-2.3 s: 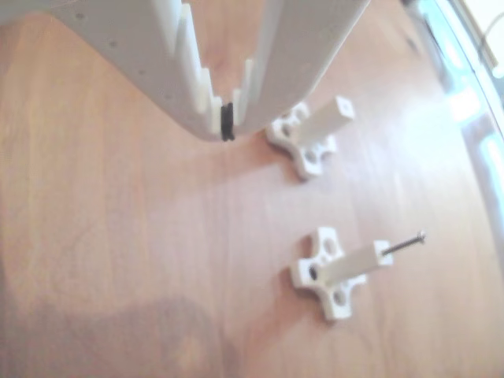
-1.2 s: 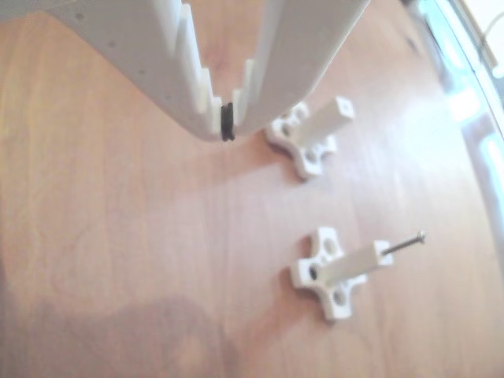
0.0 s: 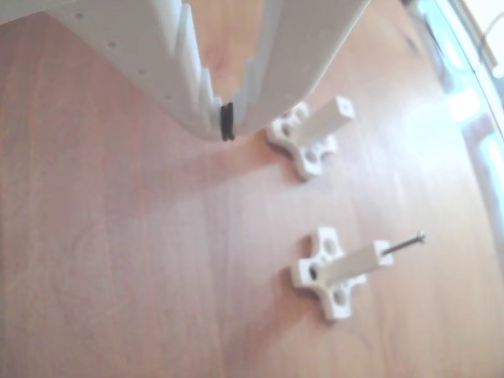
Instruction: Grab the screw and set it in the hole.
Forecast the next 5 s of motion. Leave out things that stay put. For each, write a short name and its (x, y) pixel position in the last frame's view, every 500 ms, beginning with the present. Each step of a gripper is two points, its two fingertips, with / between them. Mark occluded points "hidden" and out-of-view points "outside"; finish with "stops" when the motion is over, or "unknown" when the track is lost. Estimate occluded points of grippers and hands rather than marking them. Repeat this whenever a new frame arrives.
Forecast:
metal screw: (405, 244) (405, 244) (417, 224) (377, 240) (375, 234) (344, 222) (283, 202) (278, 191) (273, 179) (272, 168) (267, 164)
white gripper: (224, 128)/(232, 128) (224, 128)/(232, 128) (224, 128)/(232, 128) (224, 129)/(232, 129) (224, 133)/(232, 133) (224, 134)/(232, 134) (224, 133)/(237, 133) (225, 132)/(266, 133) (225, 131)/(299, 133) (225, 130)/(323, 133) (225, 131)/(324, 133)

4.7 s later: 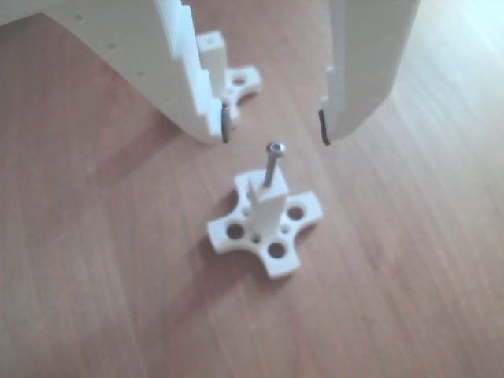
metal screw: (272, 164) (263, 165) (272, 148) (273, 140) (268, 137) (260, 133) (252, 134) (243, 128) stops
white gripper: (225, 130)/(324, 132) (225, 132)/(324, 133) (225, 130)/(324, 133) (225, 130)/(324, 133) (225, 131)/(323, 133) (225, 131)/(316, 133) (225, 131)/(297, 133) (225, 131)/(290, 133) (225, 131)/(276, 132) (225, 131)/(266, 132) (225, 131)/(254, 131)

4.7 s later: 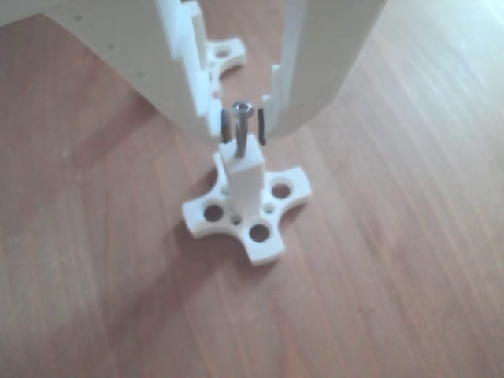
metal screw: (243, 128) (236, 129) (232, 130) stops
white gripper: (225, 131)/(262, 132) (225, 131)/(249, 131) (224, 131)/(239, 131) stops

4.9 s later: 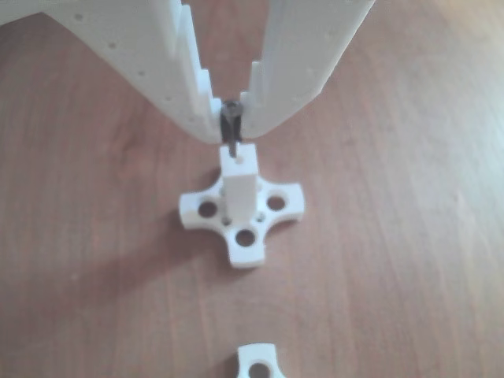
metal screw: (232, 128) (232, 128) (232, 128) (232, 128) (232, 128) (232, 128) (232, 129) (232, 128) (236, 127) (242, 128) (269, 133)
white gripper: (224, 130)/(239, 130) (224, 130)/(239, 130) (224, 130)/(239, 130) (224, 129)/(239, 129) (224, 129)/(239, 129) (224, 130)/(239, 130) (224, 131)/(239, 131) (224, 130)/(239, 130) (225, 130)/(257, 130) (225, 130)/(288, 131) (225, 131)/(331, 132)

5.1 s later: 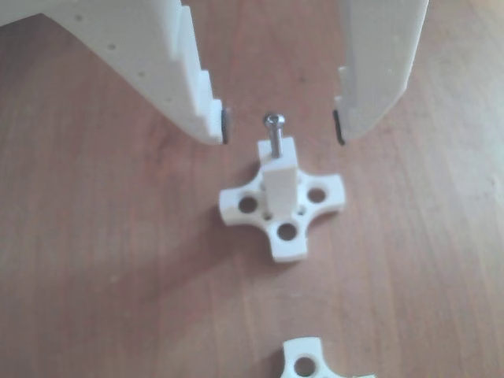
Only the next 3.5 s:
metal screw: (275, 135) (264, 143) (253, 151) (311, 127) (378, 71) (390, 56) (367, 75) (345, 94)
white gripper: (225, 131)/(339, 132) (225, 130)/(302, 131) (225, 130)/(265, 130) (224, 129)/(233, 129) stops

